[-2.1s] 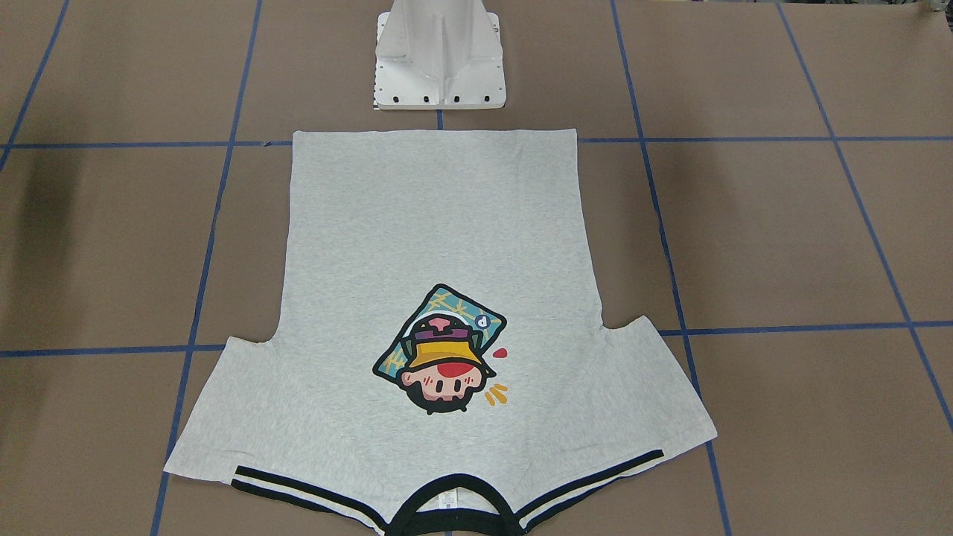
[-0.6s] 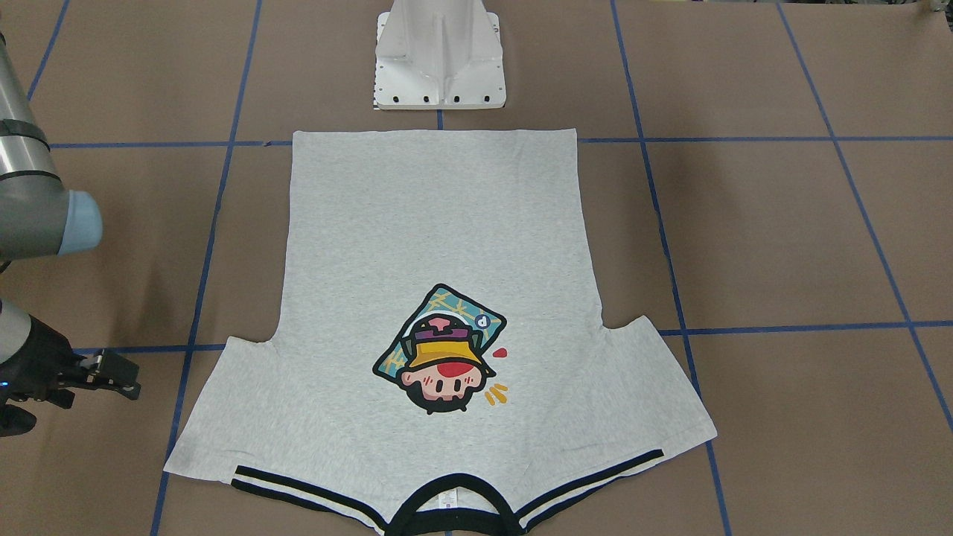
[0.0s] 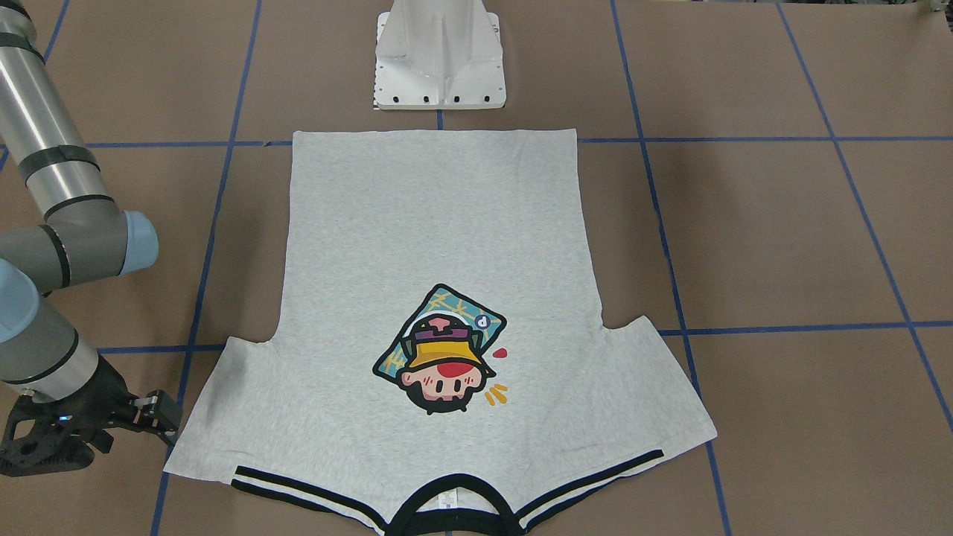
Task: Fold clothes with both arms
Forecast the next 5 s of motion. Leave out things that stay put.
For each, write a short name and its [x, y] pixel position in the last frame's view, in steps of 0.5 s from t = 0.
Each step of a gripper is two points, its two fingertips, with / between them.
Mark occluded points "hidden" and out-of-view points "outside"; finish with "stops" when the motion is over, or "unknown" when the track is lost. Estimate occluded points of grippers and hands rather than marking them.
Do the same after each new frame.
robot's left gripper: outside outside outside outside outside outside outside outside outside outside/[950, 218] [925, 292]/[864, 271]
robot's right gripper: [173, 441]/[113, 448] [184, 470]/[126, 472] [196, 479]/[150, 477] [189, 474]/[162, 473] [180, 474]/[179, 474] [251, 445]/[250, 445] [341, 437]/[340, 437] [352, 454]/[351, 453] [345, 460]/[344, 459] [366, 460]/[335, 453] [366, 418]/[308, 407]

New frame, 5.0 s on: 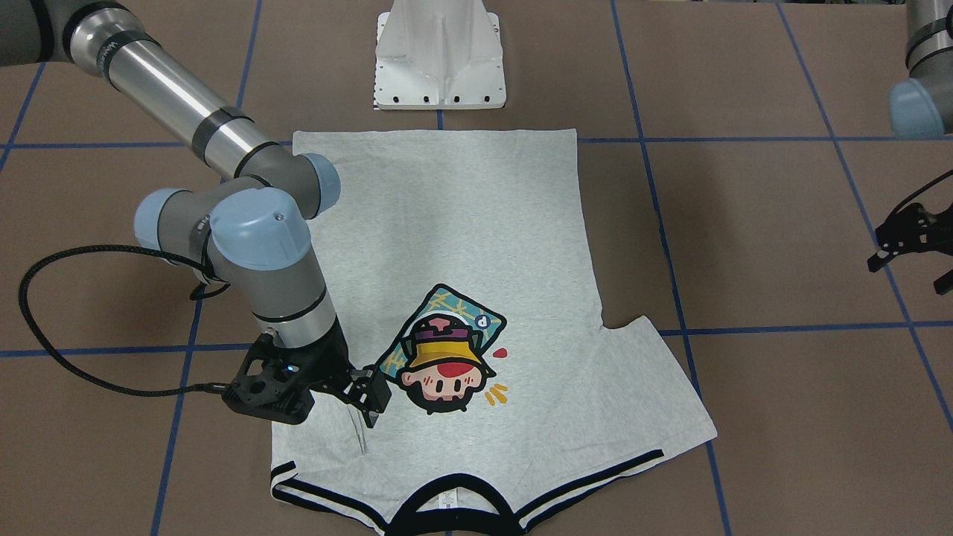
robot's left gripper: [934, 288]/[873, 267] [829, 326]/[773, 312] [771, 367]/[721, 363] [707, 359]/[666, 367] [663, 317]/[630, 330] [656, 316]/[627, 329] [653, 320]/[631, 329] [645, 323]/[641, 325] [632, 320]/[631, 320] [587, 331]/[587, 331] [548, 333]/[547, 333]
robot's right gripper: [371, 424]/[312, 412] [308, 362]/[252, 355] [261, 323]/[208, 317] [254, 322]/[201, 317] [253, 320]/[199, 316] [251, 319]/[197, 316] [252, 319]/[198, 316] [253, 319]/[199, 316] [253, 320]/[198, 316] [244, 321]/[190, 317] [235, 324]/[181, 318]

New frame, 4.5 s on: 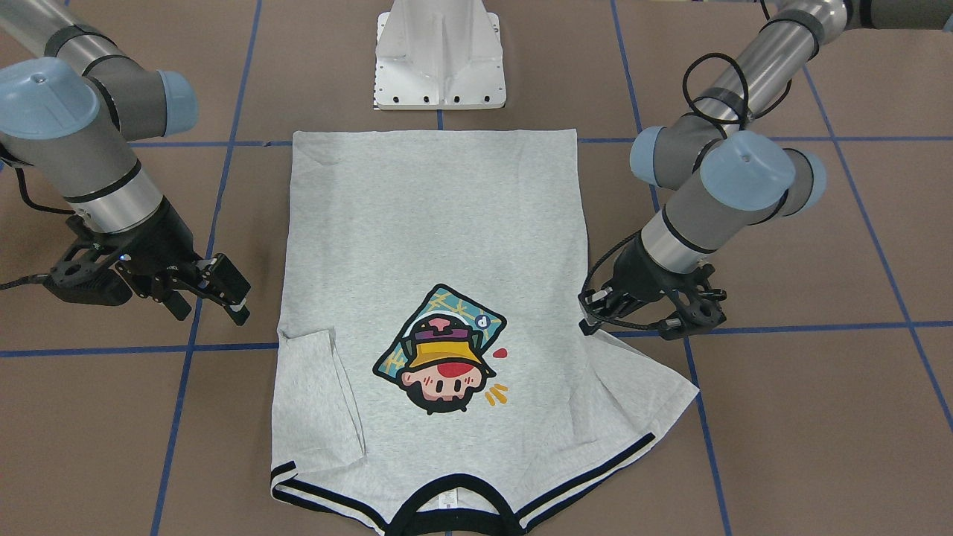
robot's left gripper: [584, 331]/[584, 331] [547, 333]/[546, 333] [547, 336]/[542, 336] [621, 354]/[587, 356] [659, 362]/[632, 364] [664, 356]/[641, 359] [666, 357]/[643, 361] [660, 363]/[642, 366] [653, 369]/[650, 369] [660, 391]/[660, 391] [638, 427]/[638, 427]

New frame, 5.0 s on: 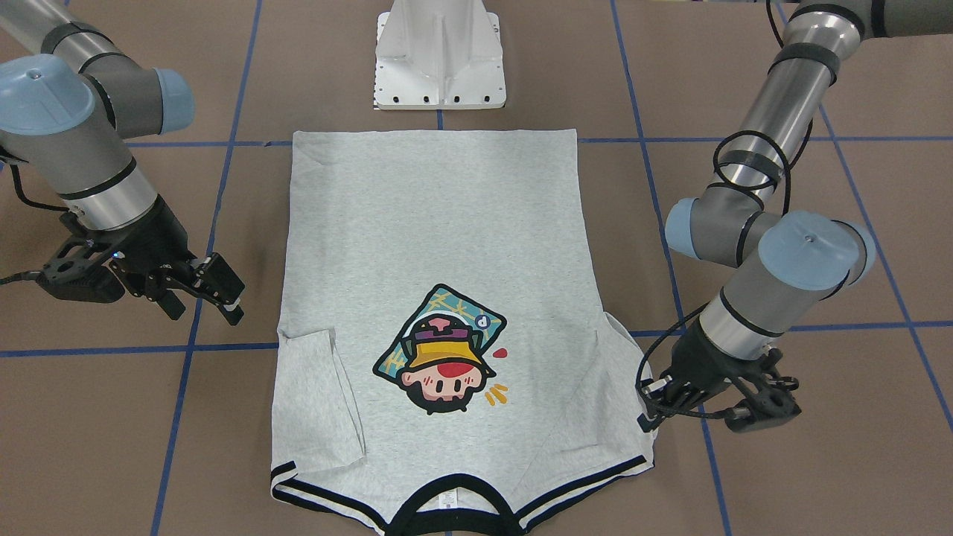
robot's left gripper: [645, 426]/[644, 426] [581, 426]/[581, 426] [576, 437]/[570, 438] [586, 419]/[545, 426] [606, 336]/[564, 334] [623, 266]/[582, 263] [622, 231]/[584, 230] [620, 228]/[582, 226] [624, 228]/[583, 226] [625, 230]/[584, 229] [627, 233]/[586, 233]
robot's right gripper: [237, 321]/[183, 317] [235, 324]/[181, 318] [235, 324]/[181, 318] [236, 322]/[183, 315] [268, 256]/[221, 241] [280, 179]/[238, 163] [295, 156]/[260, 135] [306, 151]/[275, 131] [318, 149]/[287, 130] [317, 149]/[291, 132] [306, 145]/[299, 140]

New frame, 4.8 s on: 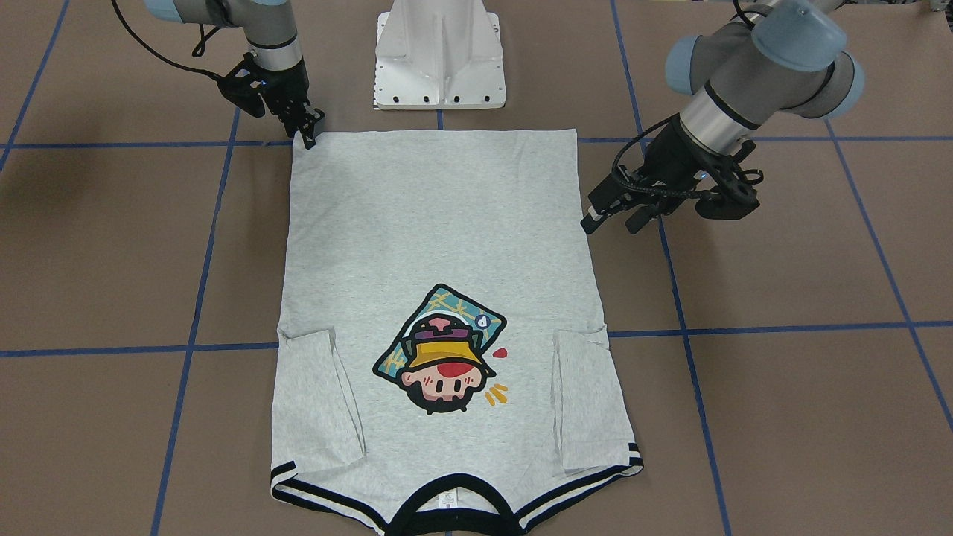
robot's left gripper: [627, 232]/[586, 231] [626, 231]/[585, 231] [580, 195]/[541, 195] [589, 170]/[556, 171] [598, 153]/[562, 156] [591, 138]/[558, 145] [579, 127]/[554, 134] [573, 129]/[558, 133] [576, 131]/[560, 136] [577, 136]/[565, 139] [566, 131]/[565, 131]
robot's right gripper: [311, 148]/[295, 138] [305, 139]/[304, 139] [311, 131]/[309, 131] stops

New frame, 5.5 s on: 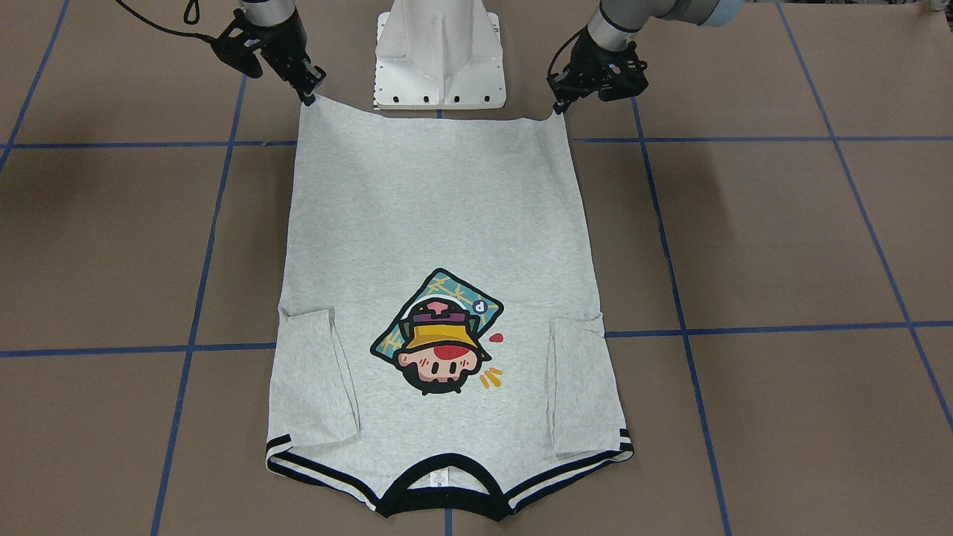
grey cartoon-print T-shirt: [441, 322] [438, 307] [438, 314] [438, 323] [439, 344] [439, 362] stops
robot's left gripper: [556, 113]/[555, 114] [553, 93]/[552, 93] [565, 94]/[564, 94] [570, 184]/[569, 184] [607, 287]/[606, 288] [612, 347]/[610, 347] [629, 381]/[628, 381] [630, 394]/[629, 394] [636, 413]/[627, 415] [655, 423]/[635, 429] [657, 419]/[638, 424]
robot's right gripper: [310, 104]/[309, 103] [305, 89]/[303, 88] [287, 103]/[286, 102] [286, 160]/[284, 159] [258, 257]/[256, 256] [247, 355]/[246, 354] [259, 410]/[257, 409] [255, 424]/[253, 422] [256, 436]/[248, 429] [269, 448]/[224, 415] [281, 355]/[243, 325]

